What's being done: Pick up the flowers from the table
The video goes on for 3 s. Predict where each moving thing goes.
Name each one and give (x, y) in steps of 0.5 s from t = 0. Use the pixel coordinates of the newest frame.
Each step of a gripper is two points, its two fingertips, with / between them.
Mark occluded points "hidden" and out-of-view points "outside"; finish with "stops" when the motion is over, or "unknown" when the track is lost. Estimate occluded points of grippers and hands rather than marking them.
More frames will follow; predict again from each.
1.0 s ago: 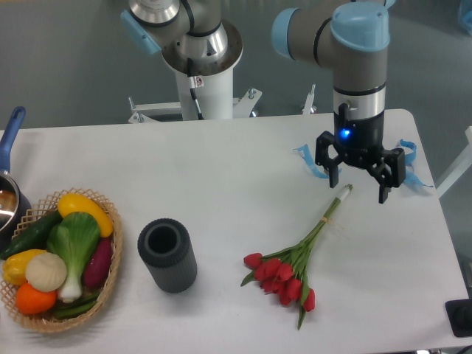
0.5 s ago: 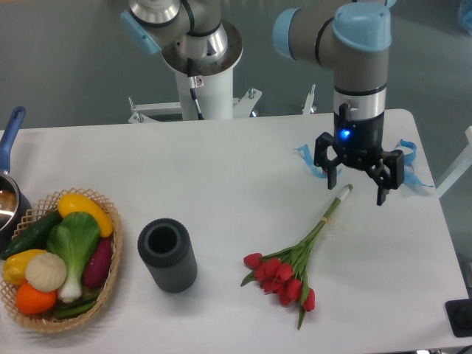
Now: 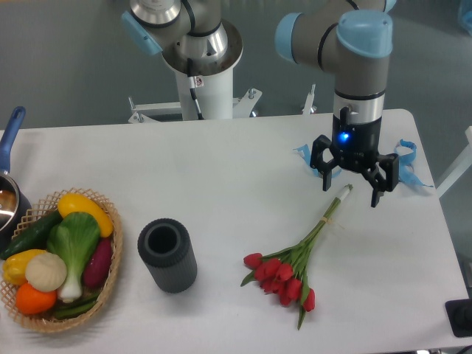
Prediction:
gripper: (374, 202)/(330, 187) (359, 220)/(317, 203) (350, 233)/(311, 215) (342, 237)/(306, 219) (333, 235)/(300, 216) (323, 234)/(312, 227) (320, 231)/(318, 230)

